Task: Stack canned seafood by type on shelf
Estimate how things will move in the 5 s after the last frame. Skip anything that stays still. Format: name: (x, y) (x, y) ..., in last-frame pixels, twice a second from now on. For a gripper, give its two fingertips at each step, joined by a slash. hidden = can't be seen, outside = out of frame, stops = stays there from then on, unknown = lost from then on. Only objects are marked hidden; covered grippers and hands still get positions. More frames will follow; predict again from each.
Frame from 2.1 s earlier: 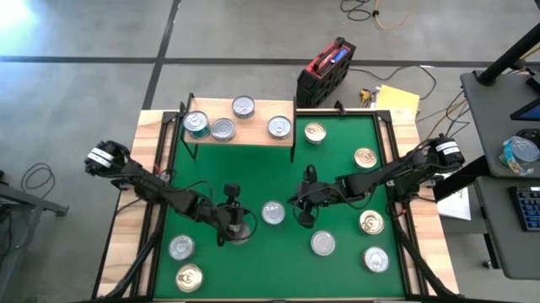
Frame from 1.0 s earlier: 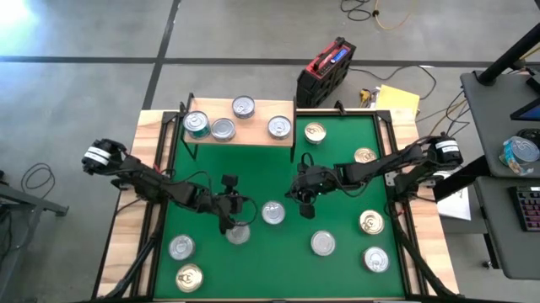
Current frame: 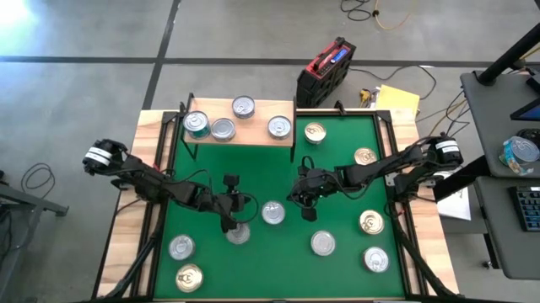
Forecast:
robot's left gripper: (250, 199)/(250, 199) (252, 199)/(252, 199) (257, 202)/(257, 202) (259, 206)/(259, 206) (265, 211)/(265, 211) (266, 215)/(266, 215) (263, 215)/(263, 215) stops
robot's right gripper: (286, 199)/(286, 199) (287, 196)/(287, 196) (287, 207)/(287, 206) (279, 210)/(279, 210) (280, 205)/(281, 204) (291, 211)/(292, 211) (287, 208)/(288, 206) (282, 210)/(289, 202) (278, 211)/(285, 203) (274, 214)/(279, 206) (270, 213)/(274, 207)

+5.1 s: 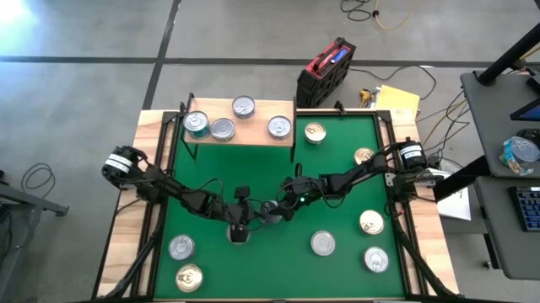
silver-lidded can: (271, 212) (270, 212) (275, 207) (271, 162) (256, 132) (247, 124) (250, 126) (252, 125) (252, 124) (251, 125) (250, 128)
robot's left gripper: (259, 216)/(259, 216) (259, 217)/(259, 217) (253, 214)/(253, 214) (239, 199)/(239, 199) (228, 187)/(228, 187) (217, 172)/(217, 172) (213, 168)/(213, 168) (205, 156)/(205, 156) stops
robot's right gripper: (270, 212)/(274, 207) (272, 213)/(274, 210) (277, 207)/(279, 203) (274, 160)/(277, 156) (258, 132)/(260, 131) (247, 123)/(250, 123) (251, 124)/(256, 124) (252, 124)/(256, 124) (251, 122)/(256, 122) (249, 127)/(254, 127) (250, 129)/(254, 128)

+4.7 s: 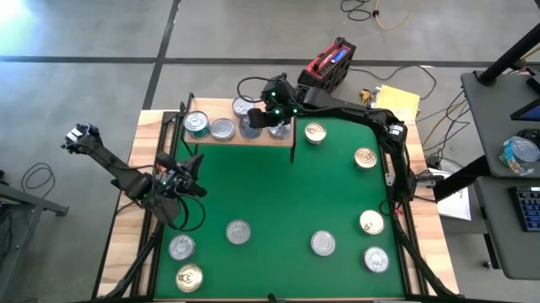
robot's right gripper: (250, 127)/(255, 126) (249, 129)/(254, 128) (250, 129)/(255, 128) (247, 127)/(255, 126) (247, 125)/(257, 125) (253, 123)/(263, 122) (254, 123)/(260, 116) (256, 133)/(256, 133) stops

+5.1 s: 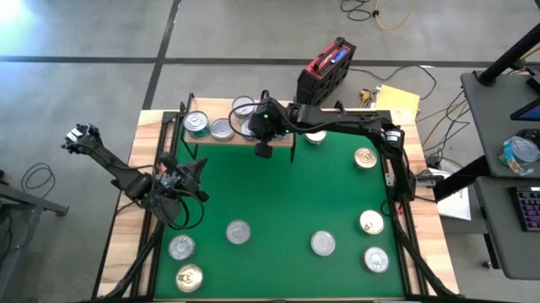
robot's right gripper: (251, 135)/(251, 135) (249, 134)/(249, 134) (249, 135)/(249, 135) (247, 136)/(247, 136) (247, 136)/(247, 136) (248, 134)/(248, 134) (262, 130)/(262, 130) (269, 125)/(269, 125) (270, 126)/(270, 126) (268, 131)/(268, 131) (269, 134)/(269, 134)

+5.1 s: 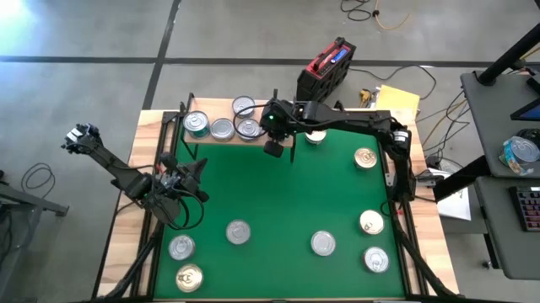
gold-lidded pink can: (315, 133) (315, 133) (315, 133) (315, 133) hidden (315, 133) (315, 133) (315, 133) (313, 136) (305, 151) (303, 163)
robot's left gripper: (207, 158)/(207, 158) (207, 158)/(207, 158) (207, 158)/(207, 158) (211, 164)/(211, 164) (214, 167)/(214, 167) stops
robot's right gripper: (269, 134)/(269, 134) (267, 133)/(267, 133) (266, 130)/(267, 130) (281, 129)/(281, 129) (304, 130)/(304, 130) (324, 132)/(324, 132) (316, 129)/(316, 129) (317, 132)/(317, 132) (316, 138)/(316, 138) (309, 152)/(309, 152) (308, 165)/(308, 165)

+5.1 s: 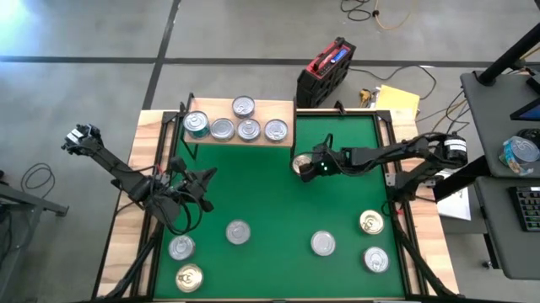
gold-lidded pink can: (303, 166) (295, 181) (287, 196) (280, 206) (281, 206) (281, 206) (281, 206) (278, 205) (273, 202) stops
robot's left gripper: (217, 168)/(217, 168) (224, 177)/(224, 177) (236, 189)/(236, 189) (248, 212)/(248, 212) (265, 211)/(265, 211) (274, 213)/(274, 213) (276, 213)/(276, 213) (275, 213)/(275, 213) (271, 216)/(271, 216) stops
robot's right gripper: (307, 169)/(307, 169) (304, 186)/(304, 186) (291, 199)/(291, 199) (284, 202)/(284, 202) (298, 197)/(298, 197) (299, 198)/(300, 197) (293, 202)/(298, 194) (286, 206)/(293, 196) (282, 210)/(289, 200) (285, 211)/(286, 196) (281, 201)/(280, 184)

